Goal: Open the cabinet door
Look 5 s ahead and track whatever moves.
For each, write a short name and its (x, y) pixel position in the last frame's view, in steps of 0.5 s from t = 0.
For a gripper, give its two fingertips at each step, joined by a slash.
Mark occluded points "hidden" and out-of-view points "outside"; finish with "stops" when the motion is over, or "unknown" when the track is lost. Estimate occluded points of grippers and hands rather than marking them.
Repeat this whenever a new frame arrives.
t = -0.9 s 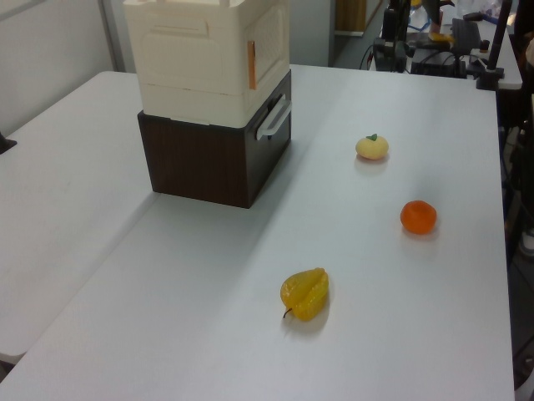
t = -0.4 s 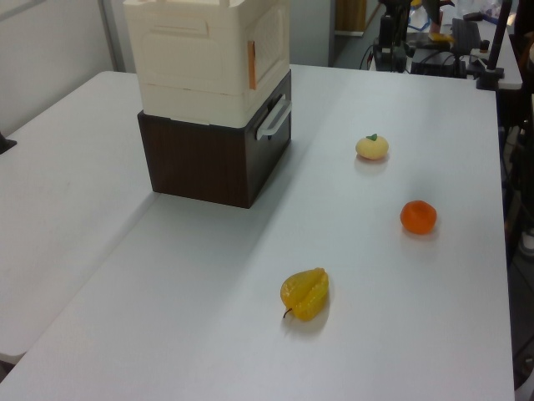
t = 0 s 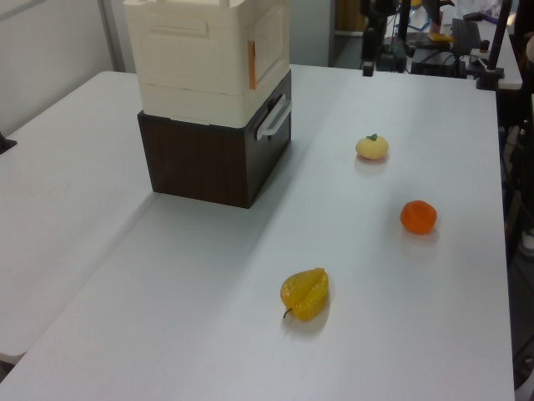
cream cabinet door with copper handle: (266, 46) (266, 46) (266, 46) (266, 46) (266, 46) (267, 46) (268, 47) (275, 47) (287, 48) (297, 48) (303, 46)
gripper: (373, 61)/(366, 78) (308, 63)/(295, 79) (277, 52)/(260, 66) (265, 54)/(251, 68) (259, 58)/(251, 66) (257, 61)/(252, 67) (257, 65)/(255, 68) (271, 65)/(269, 68) (301, 58)/(293, 67) (327, 15)/(311, 27) (310, 0)/(292, 9)

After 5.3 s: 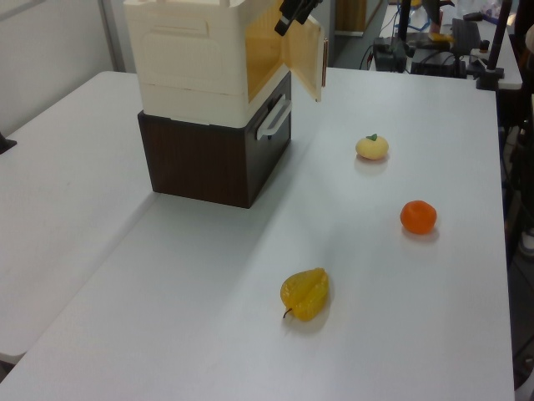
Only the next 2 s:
cream cabinet door with copper handle: (305, 46) (322, 42) (339, 29) stops
gripper: (298, 23)/(279, 34) (318, 36)/(298, 49) (346, 28)/(330, 44) (365, 56)/(353, 74) (372, 68)/(361, 87)

